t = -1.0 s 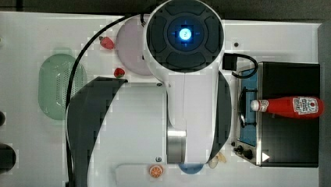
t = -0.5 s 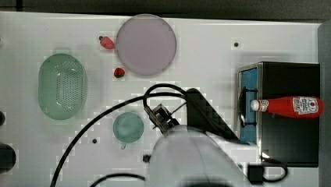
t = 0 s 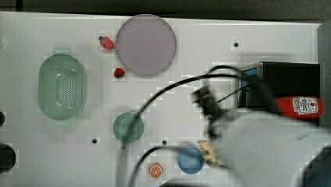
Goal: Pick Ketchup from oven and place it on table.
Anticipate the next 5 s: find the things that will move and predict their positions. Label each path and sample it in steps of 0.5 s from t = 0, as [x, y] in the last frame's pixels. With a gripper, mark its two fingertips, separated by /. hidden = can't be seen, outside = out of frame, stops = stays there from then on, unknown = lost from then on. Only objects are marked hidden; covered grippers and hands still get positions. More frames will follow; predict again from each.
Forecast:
red ketchup bottle: [291, 107] [291, 107] [291, 107] [293, 107] [296, 109] [297, 111] [303, 103] hidden hidden hidden hidden
gripper: [224, 137]/[204, 102] [288, 133]/[285, 100] [313, 136]/[313, 106] [297, 124]/[298, 97] [301, 126]/[305, 100] [301, 125]/[304, 105] [306, 115]/[308, 96] [314, 100]/[312, 75] [260, 87]/[250, 61] [170, 94]/[155, 77] [159, 104]/[146, 92]

